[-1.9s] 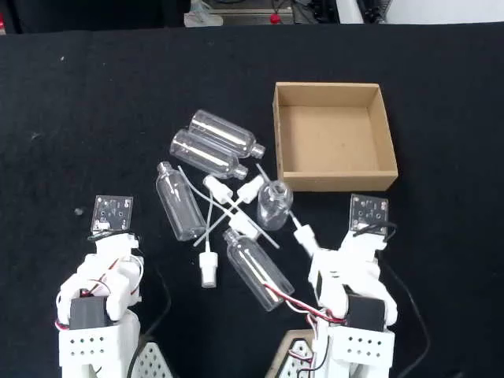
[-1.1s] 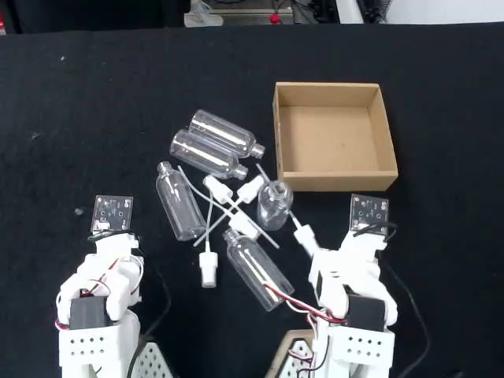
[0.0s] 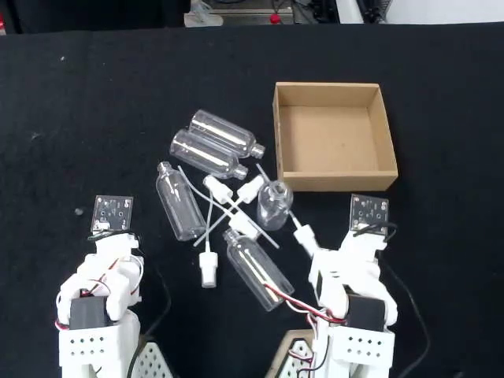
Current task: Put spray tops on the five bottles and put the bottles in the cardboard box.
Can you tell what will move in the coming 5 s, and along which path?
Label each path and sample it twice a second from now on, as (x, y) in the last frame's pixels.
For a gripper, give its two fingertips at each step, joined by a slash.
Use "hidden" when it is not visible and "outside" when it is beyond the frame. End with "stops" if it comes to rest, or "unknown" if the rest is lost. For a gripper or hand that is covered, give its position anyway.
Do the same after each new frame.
right gripper: (349, 239)/(358, 239) (349, 239)/(358, 239) (349, 239)/(358, 239) (361, 198)/(374, 203) (345, 200)/(361, 198) (306, 201)/(330, 197) (267, 201)/(299, 195) (255, 206)/(292, 195) (258, 200)/(295, 193) stops

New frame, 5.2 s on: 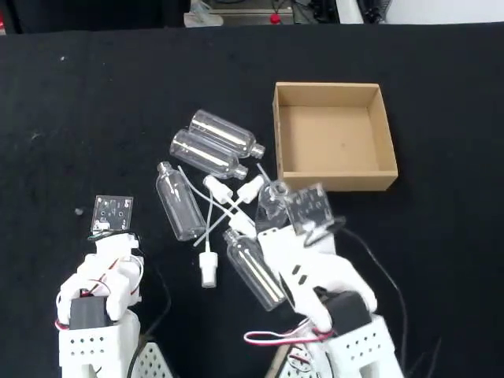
clear plastic bottle: (274, 205) (274, 205) (272, 205) (266, 204) (286, 182) (289, 169) (308, 177) (324, 175) stops
white spray top with tube: (209, 254) (209, 254) (209, 254) (209, 254) (209, 254) (209, 254) (209, 254) (209, 254) (209, 255) (195, 253) (166, 243)
clear plastic bottle: (180, 202) (180, 202) (180, 202) (180, 202) (180, 202) (180, 202) (180, 202) (180, 202) (179, 202) (172, 201) (169, 201)
left gripper: (115, 244)/(124, 245) (115, 244)/(124, 245) (115, 244)/(124, 245) (115, 244)/(124, 245) (109, 236)/(123, 238) (101, 212)/(135, 219) (174, 244)/(204, 258) (198, 258)/(230, 276) (202, 264)/(232, 280) (189, 259)/(209, 269) (161, 246)/(176, 254)
right gripper: (258, 197)/(298, 189) (253, 199)/(293, 187) (248, 200)/(287, 185) (243, 200)/(279, 184) (262, 176)/(303, 162) (264, 162)/(304, 148) (283, 168)/(324, 158) (301, 165)/(342, 159) stops

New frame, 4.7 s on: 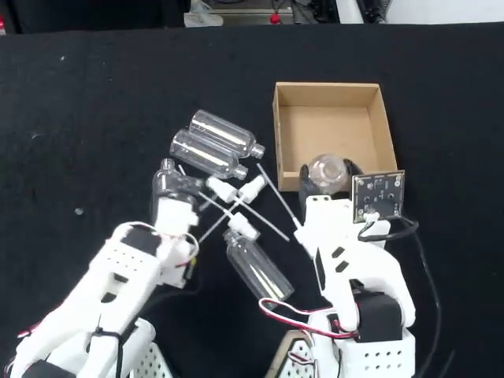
white spray top with tube: (185, 252) (154, 238) (103, 228) (50, 234) (45, 245) (48, 247) (51, 250) (54, 251) (53, 252) (49, 247) (48, 247)
left gripper: (180, 255)/(194, 263) (148, 240)/(163, 248) (98, 235)/(115, 239) (46, 245)/(63, 243) (40, 254)/(57, 250) (47, 257)/(68, 248) (54, 259)/(79, 245) (55, 254)/(78, 249) (61, 246)/(77, 272) (61, 246)/(71, 273) (58, 246)/(77, 269)

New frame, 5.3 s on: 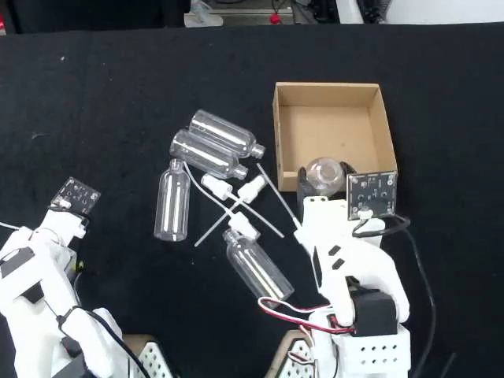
clear plastic bottle: (324, 177) (323, 179) (323, 179) (323, 179) (323, 179) (323, 179) (323, 179) (318, 180) (318, 180) (316, 181) (313, 182)
white spray top with tube: (47, 247) (33, 247) (33, 247) (31, 257) (30, 267) (30, 267) (30, 267) (30, 267) (30, 267) (35, 253) (42, 235)
left gripper: (57, 246)/(81, 266) (30, 245)/(56, 245) (8, 236)/(35, 220) (4, 249)/(20, 239) (0, 261)/(5, 259) (2, 249)/(22, 265) (39, 251)/(63, 281) (39, 253)/(61, 276) (40, 255)/(67, 279) (43, 244)/(68, 261) (46, 228)/(67, 238)
right gripper: (302, 168)/(343, 161) (301, 169)/(341, 164) (301, 169)/(341, 164) (301, 169)/(341, 164) (301, 169)/(341, 164) (301, 169)/(341, 164) (301, 169)/(341, 164) (295, 172)/(335, 165) (295, 172)/(335, 165) (293, 173)/(333, 166) (290, 174)/(330, 166)

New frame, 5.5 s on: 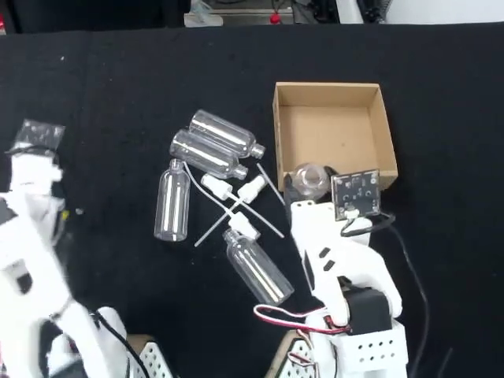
clear plastic bottle: (310, 183) (279, 192) (260, 198) (254, 199) stops
white spray top with tube: (49, 217) (109, 162) (163, 133) (220, 145) (249, 159) (247, 156) (253, 165) (253, 180) (252, 195) stops
left gripper: (49, 213)/(66, 214) (102, 150)/(125, 151) (150, 117)/(180, 119) (205, 130)/(241, 140) (236, 140)/(270, 156) (240, 134)/(268, 148) (246, 145)/(272, 158) (246, 152)/(278, 168) (238, 152)/(278, 171) (239, 164)/(277, 187) (244, 169)/(282, 197)
right gripper: (287, 175)/(327, 166) (258, 186)/(295, 172) (238, 194)/(275, 176) (230, 198)/(267, 179) stops

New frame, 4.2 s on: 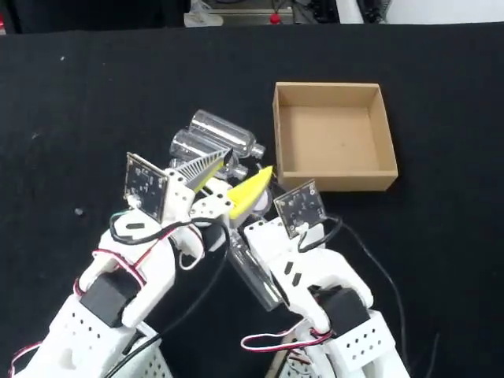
clear plastic bottle: (254, 199) (254, 199) (254, 199) (262, 197) (298, 185) (383, 186) (447, 195) (465, 151) (374, 93) (334, 90) (313, 92)
white spray top with tube: (253, 197) (254, 197) (253, 197) (259, 194) (302, 179) (391, 179) (453, 186) (472, 138) (384, 80) (342, 73) (319, 72)
left gripper: (232, 149)/(272, 166) (244, 174)/(280, 202) (245, 166)/(283, 194) (245, 163)/(284, 190) (220, 146)/(262, 167) (186, 156)/(225, 169) (177, 177)/(214, 184) (175, 181)/(212, 185) stops
right gripper: (230, 198)/(267, 179) (230, 198)/(267, 179) (230, 198)/(267, 179) (240, 195)/(277, 178) (279, 178)/(318, 169) (364, 172)/(403, 176) (434, 179)/(468, 194) (450, 139)/(484, 149) (355, 80)/(393, 83) (316, 77)/(351, 76) (294, 79)/(330, 77)

